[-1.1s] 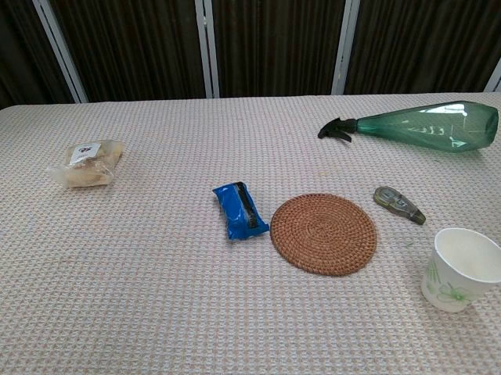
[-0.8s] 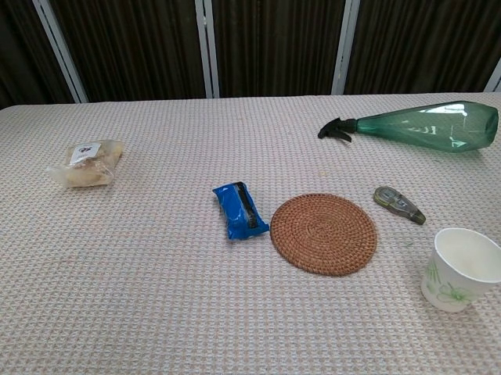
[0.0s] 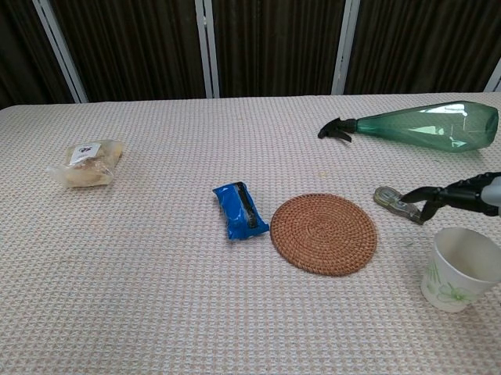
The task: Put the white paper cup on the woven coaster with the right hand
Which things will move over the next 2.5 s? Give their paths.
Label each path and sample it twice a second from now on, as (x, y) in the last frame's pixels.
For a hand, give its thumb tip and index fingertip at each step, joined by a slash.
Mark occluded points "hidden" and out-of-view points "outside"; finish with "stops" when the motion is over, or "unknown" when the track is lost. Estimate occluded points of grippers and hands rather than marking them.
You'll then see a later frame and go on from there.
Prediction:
white paper cup: (461, 269) (462, 275) (402, 203) (350, 194) (332, 201) (329, 202)
five-fingered robot hand: (499, 293)/(401, 200) (473, 291)/(417, 238) (407, 216)/(364, 170) (355, 208)/(317, 160) (354, 212)/(303, 139) (373, 203)/(311, 109)

